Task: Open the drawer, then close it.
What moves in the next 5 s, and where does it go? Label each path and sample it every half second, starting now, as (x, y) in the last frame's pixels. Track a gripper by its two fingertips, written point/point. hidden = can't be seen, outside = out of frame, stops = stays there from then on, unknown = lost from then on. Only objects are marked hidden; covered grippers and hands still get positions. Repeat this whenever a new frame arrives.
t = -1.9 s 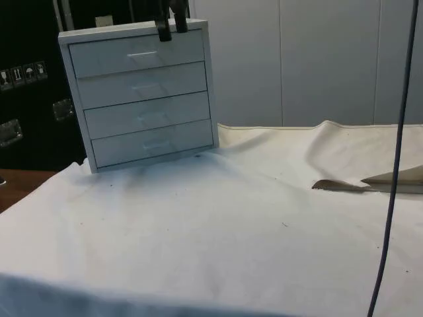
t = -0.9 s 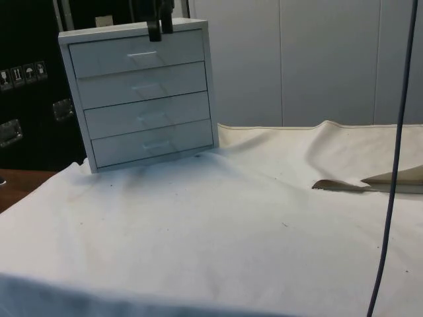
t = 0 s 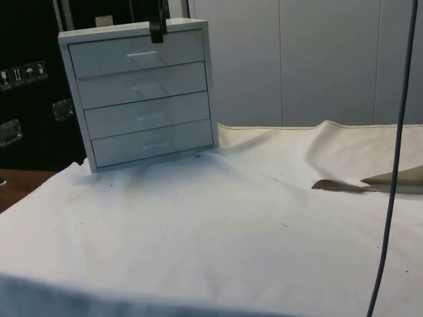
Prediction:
black robot gripper: (157, 42)/(162, 33) (156, 47)/(157, 37) (152, 53)/(151, 41) (149, 57)/(146, 42) (143, 62)/(140, 44) (144, 64)/(138, 44) (149, 69)/(139, 47) (154, 72)/(143, 50) (152, 73)/(141, 51) (152, 77)/(141, 52) (152, 78)/(143, 52)

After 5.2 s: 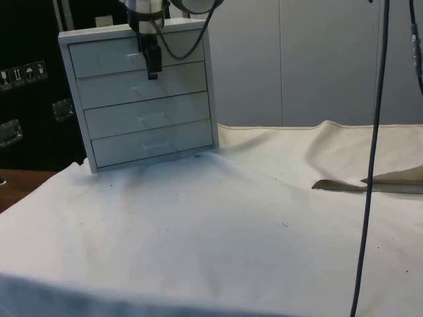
light gray drawer: (137, 53) (137, 54) (137, 54) (138, 54) (140, 56) (141, 57) (144, 60) (146, 65) (147, 69) stops
black robot gripper: (153, 79)/(143, 52) (149, 71)/(143, 55) (146, 64)/(143, 57) (146, 63)/(145, 59) (149, 66)/(148, 61) (152, 69)/(151, 64) (156, 74)/(155, 69) (158, 79)/(157, 73) (160, 88)/(158, 78) (162, 103)/(158, 88) (164, 119)/(159, 97)

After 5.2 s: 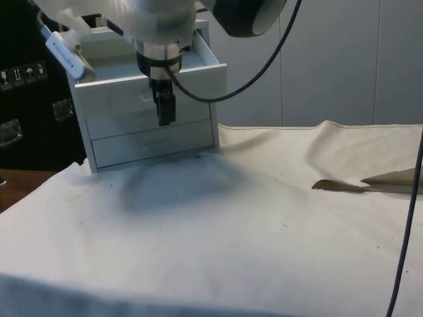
light gray drawer: (147, 73) (147, 73) (147, 73) (147, 73) (144, 68) (141, 62) (139, 57) (138, 55) stops
black robot gripper: (165, 125)/(159, 101) (162, 115)/(158, 98) (158, 105)/(157, 94) (155, 96)/(155, 90) (151, 83)/(151, 78) (147, 69)/(147, 65) (144, 60)/(144, 56) (140, 56)/(140, 52) (136, 54)/(137, 50) (136, 51)/(136, 48) (142, 51)/(142, 48)

